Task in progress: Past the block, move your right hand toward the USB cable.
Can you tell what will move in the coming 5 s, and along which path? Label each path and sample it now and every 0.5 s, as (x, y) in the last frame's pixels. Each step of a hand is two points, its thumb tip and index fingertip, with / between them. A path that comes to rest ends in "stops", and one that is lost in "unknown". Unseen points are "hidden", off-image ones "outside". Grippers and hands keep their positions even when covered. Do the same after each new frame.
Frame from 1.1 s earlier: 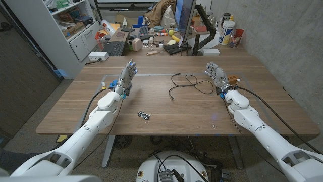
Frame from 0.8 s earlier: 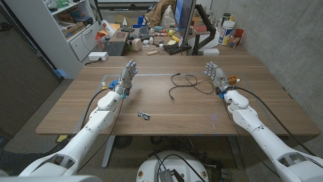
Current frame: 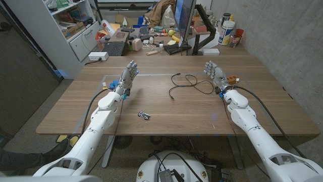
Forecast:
right robot hand: (211, 68)/(209, 61) (210, 66)/(209, 60) (209, 66)/(208, 59) (208, 66)/(205, 59) (206, 66)/(203, 59) (204, 67)/(200, 60) (202, 67)/(198, 61) (200, 68)/(196, 62) (198, 68)/(194, 62) (195, 69)/(192, 63) (193, 70)/(190, 65)

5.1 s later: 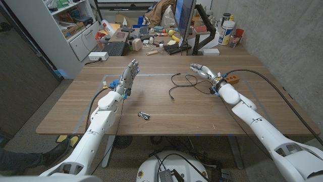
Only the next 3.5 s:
right robot hand: (193, 70)/(190, 65) (190, 71)/(190, 67) (187, 72)/(189, 68) (187, 74)/(189, 69) (187, 76)/(189, 71) (188, 78)/(189, 72) (190, 79)/(190, 74) (191, 80)/(191, 75)

